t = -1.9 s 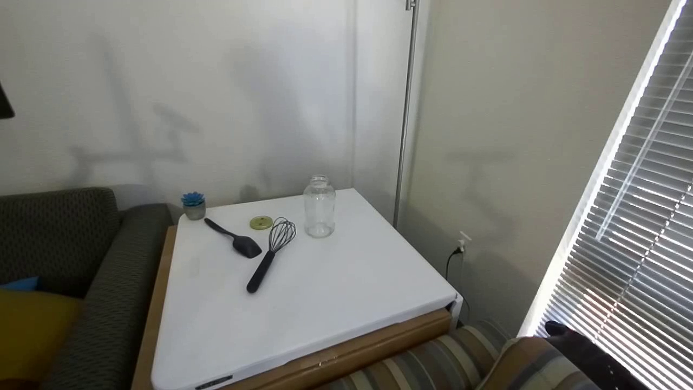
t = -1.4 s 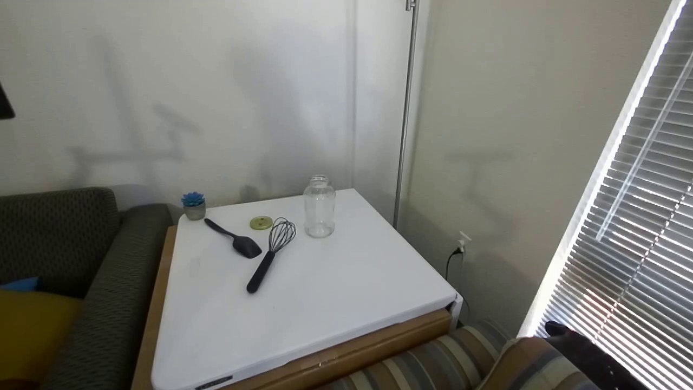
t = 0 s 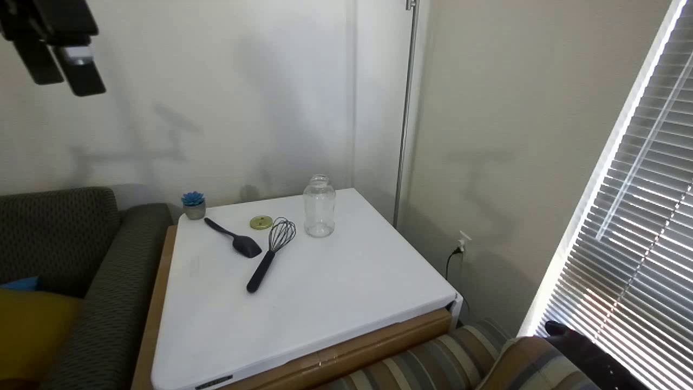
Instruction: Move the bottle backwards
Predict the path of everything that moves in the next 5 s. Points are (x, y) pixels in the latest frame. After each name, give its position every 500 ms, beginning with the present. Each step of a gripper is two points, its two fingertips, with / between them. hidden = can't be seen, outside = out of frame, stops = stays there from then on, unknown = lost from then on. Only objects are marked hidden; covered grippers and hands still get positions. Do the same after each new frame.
gripper: (96, 90)/(56, 82) (169, 116)/(124, 108) (180, 122)/(150, 110) (221, 155)/(211, 136) (226, 155)/(223, 134) (258, 156)/(258, 134) (250, 162)/(251, 141) (259, 182)/(256, 164) (274, 188)/(272, 170) (286, 194)/(286, 176) (305, 189)/(304, 172)

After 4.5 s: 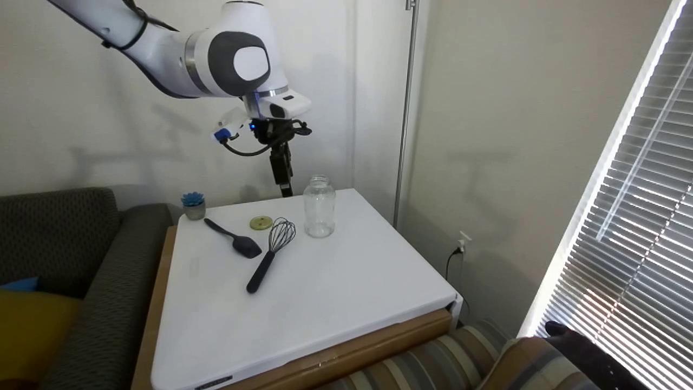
gripper: (288, 194)/(288, 176) (305, 189)/(305, 171) (302, 172)/(302, 158) (296, 180)/(297, 166) (305, 178)/(306, 163) (314, 186)/(316, 171) (317, 198)/(322, 181) (316, 195)/(322, 177) (309, 193)/(316, 175) (307, 196)/(314, 179) (305, 205)/(312, 187)

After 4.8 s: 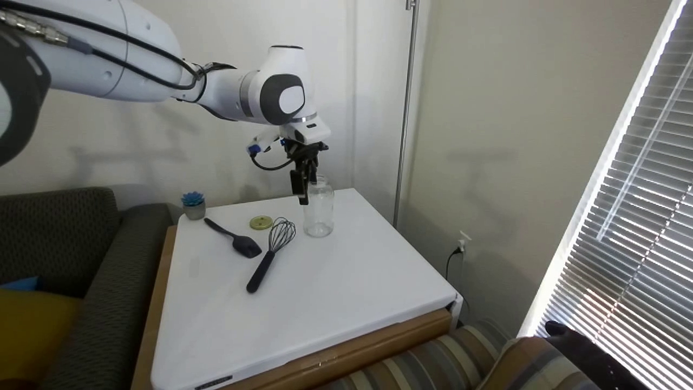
clear glass bottle: (318, 208) (315, 209) (311, 210) (311, 209) (312, 210) (311, 216) (311, 223) (313, 225) stops
gripper: (305, 203)/(313, 185) (305, 208)/(312, 191) (306, 208)/(311, 197) (309, 206)/(310, 203) (311, 208)/(312, 205) (316, 211)/(316, 209) (312, 215)/(312, 213) (312, 224)/(312, 222) (314, 224)/(315, 222) (314, 223)/(315, 221) (311, 224)/(316, 216)

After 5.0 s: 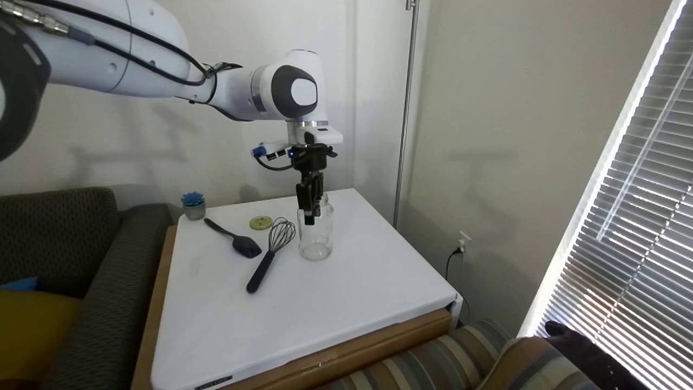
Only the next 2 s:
gripper: (311, 224)/(316, 216) (313, 214)/(320, 200) (318, 197)/(325, 184) (327, 159)/(330, 147) (327, 152)/(330, 140)

